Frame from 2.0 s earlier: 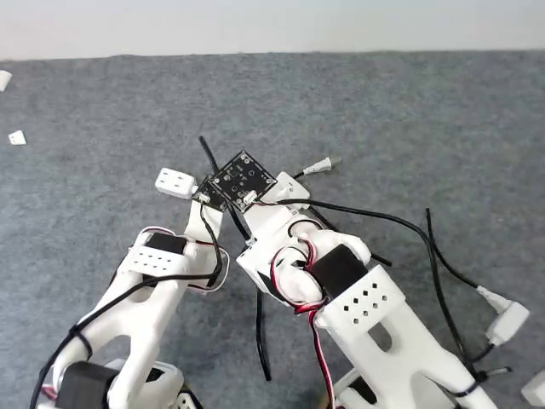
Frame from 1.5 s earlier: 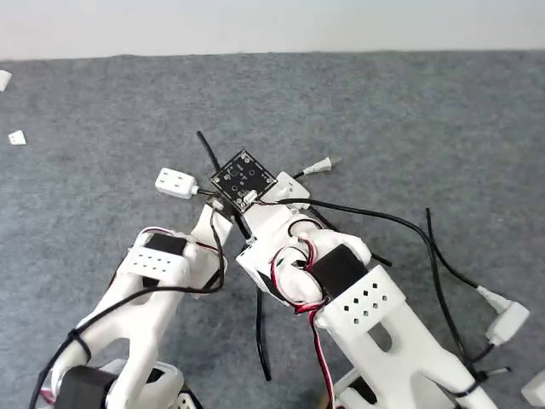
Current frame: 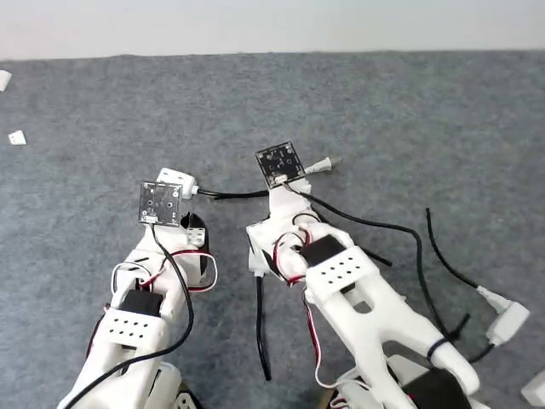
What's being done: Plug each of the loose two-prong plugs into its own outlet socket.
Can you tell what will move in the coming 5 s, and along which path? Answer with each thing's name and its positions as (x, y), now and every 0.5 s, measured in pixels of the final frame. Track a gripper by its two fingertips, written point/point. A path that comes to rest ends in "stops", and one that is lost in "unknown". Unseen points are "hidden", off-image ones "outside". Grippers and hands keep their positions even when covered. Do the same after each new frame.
white outlet socket with black cord: (261, 285) (261, 285) (261, 285) (261, 285) (261, 285) (261, 290) (261, 295) (261, 300) (324, 287) (387, 274) (454, 279)
white two-prong plug with black cord: hidden hidden hidden hidden hidden hidden hidden (264, 230) (344, 218) (424, 205) hidden
left gripper: (179, 219)/(191, 213) (179, 219)/(191, 213) (179, 219)/(191, 213) (179, 219)/(191, 213) (179, 219)/(191, 213) (170, 214)/(180, 210) (162, 210)/(170, 206) (153, 205)/(159, 203) (145, 204)/(153, 201) (138, 203)/(146, 199) (141, 202)/(157, 199)
right gripper: (257, 249)/(272, 243) (259, 245)/(273, 240) (258, 246)/(273, 241) (258, 246)/(272, 241) (257, 246)/(272, 241) (256, 253)/(270, 247) (255, 260)/(269, 252) (255, 267)/(268, 257) (323, 249)/(337, 245) (391, 232)/(405, 233) (465, 235)/(478, 242)

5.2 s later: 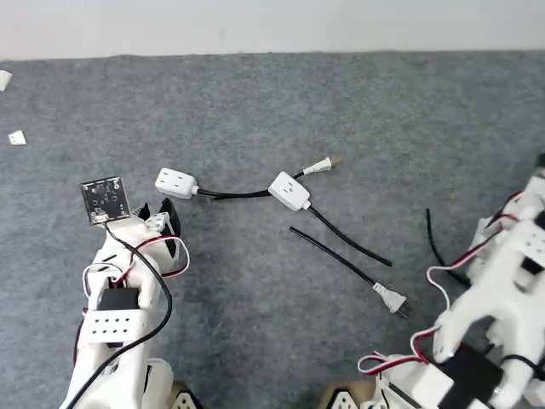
white outlet socket with black cord: (482, 285) (468, 285) (470, 283) stops
white outlet socket with black cord: (315, 213) (315, 213) (315, 213) (315, 213) (315, 213) (312, 212) (308, 211) (306, 211) (306, 211) (300, 214) (288, 224)
left gripper: (146, 203)/(167, 199) (175, 214)/(190, 213) (224, 207)/(255, 204) (274, 199)/(319, 196) (279, 204)/(322, 197) (280, 199)/(314, 190) (284, 191)/(312, 185) (284, 188)/(326, 181) (281, 190)/(345, 177) (278, 193)/(326, 185) (276, 207)/(301, 210)
right gripper: (496, 241)/(508, 251) (485, 232)/(514, 247) (453, 234)/(475, 243) (421, 237)/(435, 239) (415, 238)/(427, 238) stops

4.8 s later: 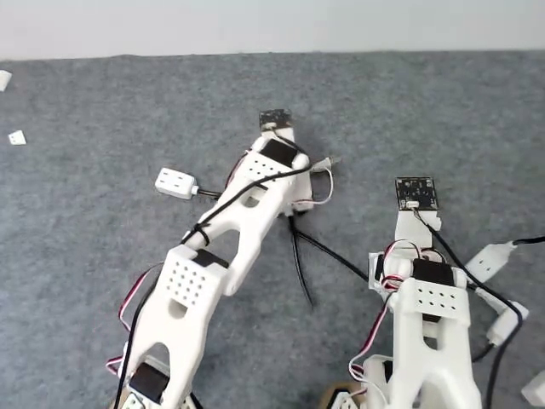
white outlet socket with black cord: (290, 218) (285, 232) (261, 256) (224, 279) (237, 295) (237, 295) (238, 294) (255, 296) (266, 297) (268, 296) (268, 294)
left gripper: (275, 194)/(301, 193) (278, 225)/(301, 237) (265, 241)/(290, 250) (220, 261)/(244, 273) (220, 281)/(263, 297) (220, 271)/(248, 276) (226, 268)/(252, 272) (254, 271)/(277, 280) (269, 280)/(302, 306) (272, 283)/(314, 322) (274, 279)/(303, 307)

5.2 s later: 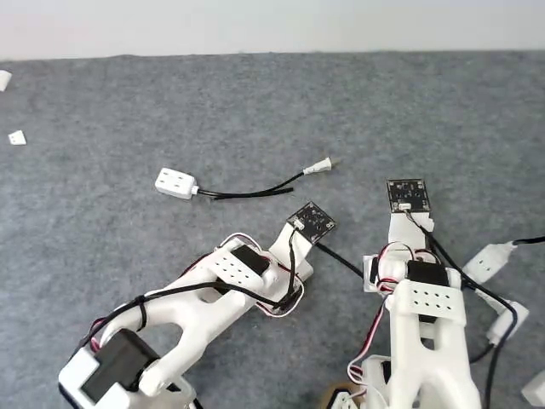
white outlet socket with black cord: (267, 292) (276, 282) (274, 294) (271, 310) (271, 310) (261, 314) (273, 308) (271, 274) (265, 274) stops
left gripper: (274, 278)/(293, 297) (274, 264)/(295, 277) (270, 275)/(296, 288) (265, 300)/(300, 329) (264, 302)/(284, 319) (255, 314)/(266, 324) (265, 308)/(274, 313) (263, 276)/(273, 274) (250, 289)/(282, 289) (235, 289)/(279, 292) (243, 266)/(278, 275)

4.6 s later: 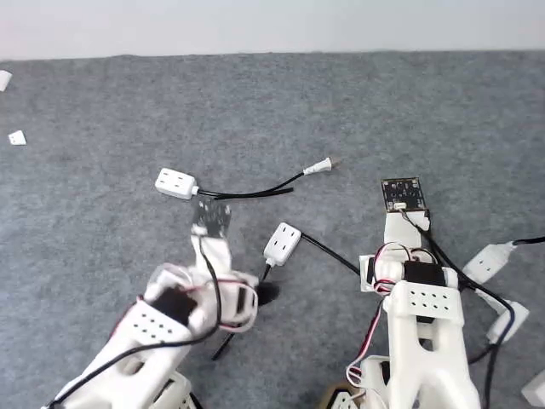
white outlet socket with black cord: (264, 275) (264, 275) (264, 275) (263, 275) (254, 275) (237, 276) (229, 276) stops
left gripper: (232, 287)/(278, 291) (246, 261)/(278, 271) (262, 243)/(288, 256) (268, 239)/(293, 251) (253, 248)/(278, 256) (227, 251)/(254, 254) (215, 251)/(244, 253) (190, 248)/(215, 248) (150, 240)/(166, 238) (125, 234)/(135, 230) (123, 231)/(134, 227)
right gripper: (406, 243)/(420, 242) (406, 243)/(420, 242) (406, 243)/(420, 242) (406, 243)/(420, 242) (406, 243)/(420, 242) (406, 243)/(420, 242) (406, 243)/(420, 242) (409, 241)/(422, 240) (413, 239)/(427, 238) (407, 247)/(422, 242) (385, 279)/(405, 262)

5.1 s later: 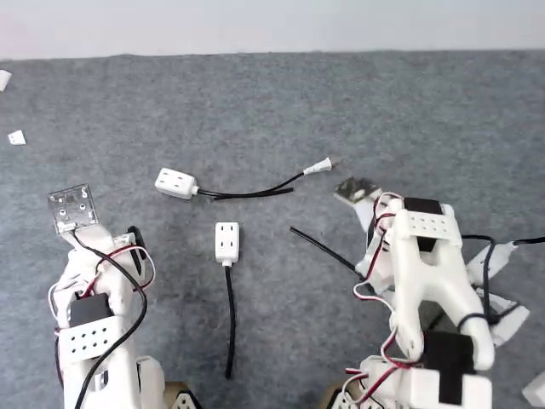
white two-prong plug with black cord: (359, 273) (365, 272) (376, 268) (375, 270) (375, 270) (373, 273) (373, 273) (371, 272) (369, 272) (364, 276) (363, 275)
left gripper: (123, 231)/(134, 227) (131, 233)/(141, 229) (136, 233)/(147, 229) (140, 229)/(151, 226) (140, 229)/(151, 225) (141, 227)/(152, 223) (146, 226)/(156, 222) stops
right gripper: (381, 290)/(403, 269) (378, 308)/(400, 283) (393, 298)/(414, 276) (366, 269)/(388, 249) (392, 295)/(412, 271) (399, 302)/(417, 281) (399, 305)/(416, 285) (398, 305)/(413, 287) (397, 305)/(409, 289) (390, 309)/(402, 296) (390, 309)/(402, 296)

